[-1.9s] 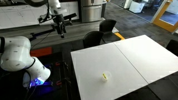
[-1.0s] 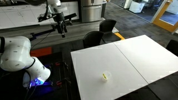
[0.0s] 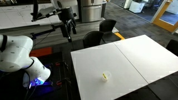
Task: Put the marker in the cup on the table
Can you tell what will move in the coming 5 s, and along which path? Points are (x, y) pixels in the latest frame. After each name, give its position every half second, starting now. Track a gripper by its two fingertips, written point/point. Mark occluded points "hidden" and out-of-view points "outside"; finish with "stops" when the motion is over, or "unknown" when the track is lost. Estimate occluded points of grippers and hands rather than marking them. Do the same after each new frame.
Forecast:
gripper: (72, 42)/(76, 34) (83, 49)/(85, 41) (88, 59)/(90, 50) (88, 67)/(90, 57) (91, 67)/(93, 57) (100, 70)/(101, 60) (102, 73)/(103, 63) (103, 77)/(104, 68) (103, 75)/(104, 67) (103, 75)/(104, 67) (103, 78)/(105, 69)

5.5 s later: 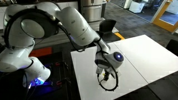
yellow marker: (105, 76) (105, 76) (105, 76) (105, 76) (105, 76) (106, 76) (107, 77) (107, 74) (106, 72) (106, 69) (105, 63)
gripper: (105, 79)/(106, 71) (105, 78)/(106, 73) (106, 77)/(107, 72) (105, 76)/(106, 73) (105, 77)/(105, 73) (104, 76)/(104, 74) (105, 77)/(105, 75) (105, 76)/(105, 74) (104, 72)/(105, 70) (103, 67)/(103, 65) (104, 62)/(103, 60)

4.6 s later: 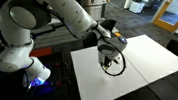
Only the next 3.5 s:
yellow marker: (106, 68) (105, 62) (106, 64) (107, 66) (108, 69) (109, 71) stops
gripper: (104, 66)/(103, 64) (104, 61)/(103, 60) (104, 63)/(104, 62) (105, 67)/(104, 66) (107, 70)/(107, 68) (108, 70)/(108, 67) (109, 70)/(108, 64) (107, 65)/(106, 59)

